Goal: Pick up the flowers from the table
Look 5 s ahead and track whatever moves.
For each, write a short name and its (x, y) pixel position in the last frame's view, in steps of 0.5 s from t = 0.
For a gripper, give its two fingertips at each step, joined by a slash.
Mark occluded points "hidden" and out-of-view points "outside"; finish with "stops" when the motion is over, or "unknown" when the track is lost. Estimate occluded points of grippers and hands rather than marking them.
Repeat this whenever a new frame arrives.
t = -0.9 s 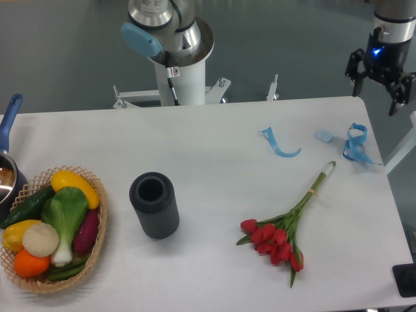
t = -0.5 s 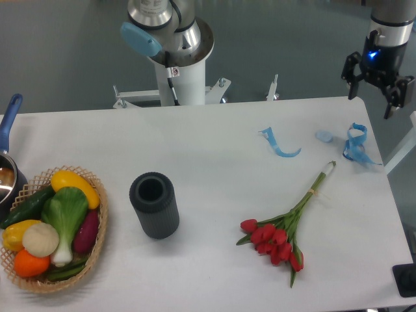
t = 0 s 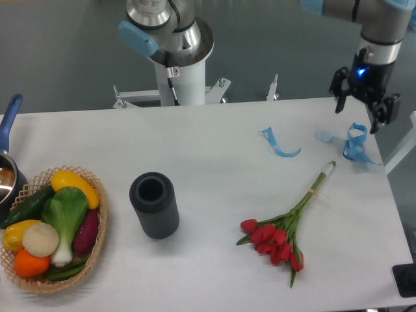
bunch of red tulips: (288, 225) (288, 225) (288, 225) (288, 225) (288, 225) (288, 225) (288, 225) (286, 224) (286, 222) (289, 217) (281, 212)
gripper: (372, 127)/(340, 109) (353, 167)/(320, 149) (331, 186)/(300, 167) (326, 199)/(294, 182) (318, 207)/(287, 189) (306, 216)/(277, 196) (304, 221)/(276, 202) (298, 219)/(283, 208) (299, 215)/(289, 210) (305, 209)/(296, 205) (273, 202)/(262, 197)

